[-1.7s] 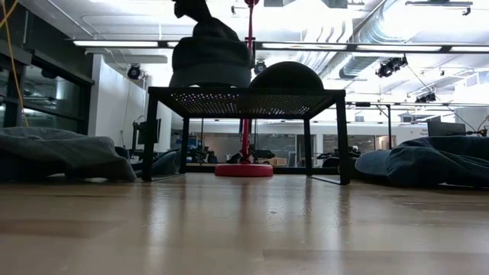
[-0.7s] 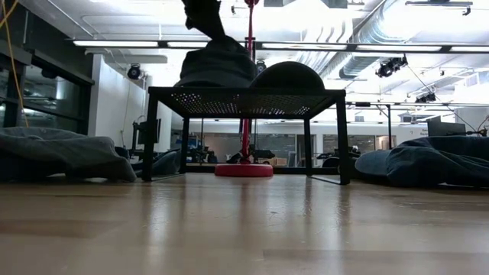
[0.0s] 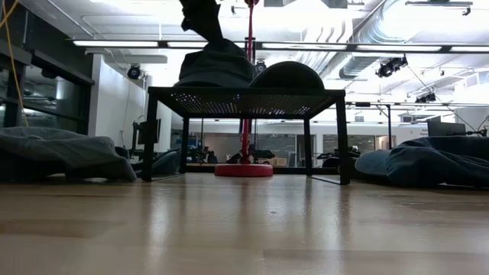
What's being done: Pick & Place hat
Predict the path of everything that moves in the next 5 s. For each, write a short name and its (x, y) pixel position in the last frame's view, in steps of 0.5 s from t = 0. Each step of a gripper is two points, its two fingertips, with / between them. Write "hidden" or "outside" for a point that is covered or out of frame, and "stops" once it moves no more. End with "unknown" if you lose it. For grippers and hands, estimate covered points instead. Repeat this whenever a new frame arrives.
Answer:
gray cap: (55, 155) (55, 155) (55, 155) (55, 155) (55, 155) (55, 155) (55, 155) (54, 156) (53, 158) (52, 138) (164, 40)
robot's left gripper: (219, 44)/(221, 42) (219, 40)/(225, 32) (212, 2)/outside outside (113, 31)/(112, 10) (35, 84)/(13, 65) (24, 111)/outside (26, 139)/outside (25, 147)/(10, 151) (14, 86)/(14, 86) outside
robot's right gripper: outside outside outside (361, 18)/(370, 23) (375, 19)/(385, 25) (372, 17)/(380, 23) (372, 16)/(380, 23) (370, 16)/(378, 22) (370, 16)/(378, 22) (370, 15)/(378, 22) (364, 12)/(371, 19)

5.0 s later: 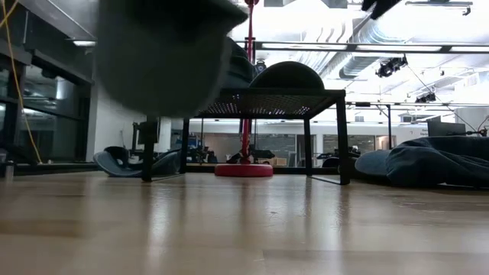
gray cap: (164, 40) (215, 18) (251, 5) (266, 2) (264, 2) hidden hidden hidden hidden hidden hidden
robot's right gripper: (364, 12)/(371, 19) outside outside outside outside outside outside outside outside outside outside

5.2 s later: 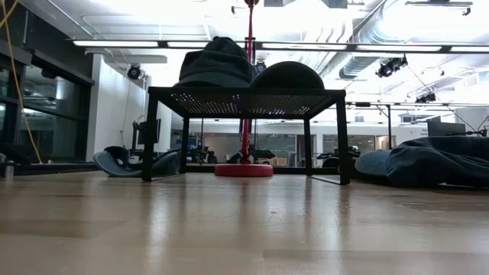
gray cap: hidden hidden (275, 0) (263, 4) (254, 12) (254, 14) (258, 12) (257, 8) (259, 8) (261, 12) (264, 7)

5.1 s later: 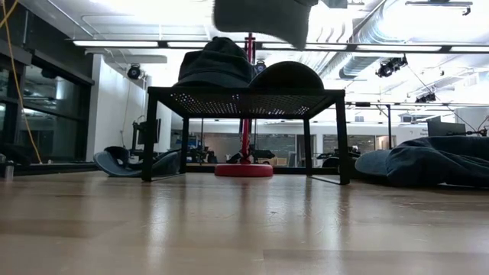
gray cap: (264, 6) (290, 5) (292, 8) (289, 13) (286, 17) (285, 23) (285, 30) (284, 42) (282, 51) stops
robot's right gripper: outside outside outside outside outside outside outside (285, 11)/(284, 12) (276, 38)/(276, 39) (277, 52)/(277, 53) (278, 50)/(279, 54)

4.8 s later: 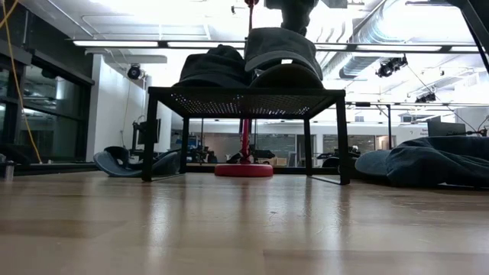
blue denim cap: (434, 162) (434, 162) (434, 162) (434, 162) (434, 162) (434, 162) (434, 163) (437, 162) (443, 150) (422, 102) (352, 19)
robot's right gripper: (278, 50)/(278, 52) (283, 45)/(285, 51) (305, 12)/(310, 20) outside (403, 2)/(409, 21) (447, 89)/(459, 98) (447, 158)/(460, 156) (476, 193)/(487, 191) outside outside outside

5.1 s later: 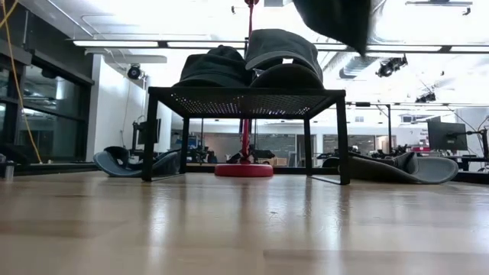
blue denim cap: (335, 8) (328, 0) hidden hidden hidden hidden hidden hidden hidden hidden hidden

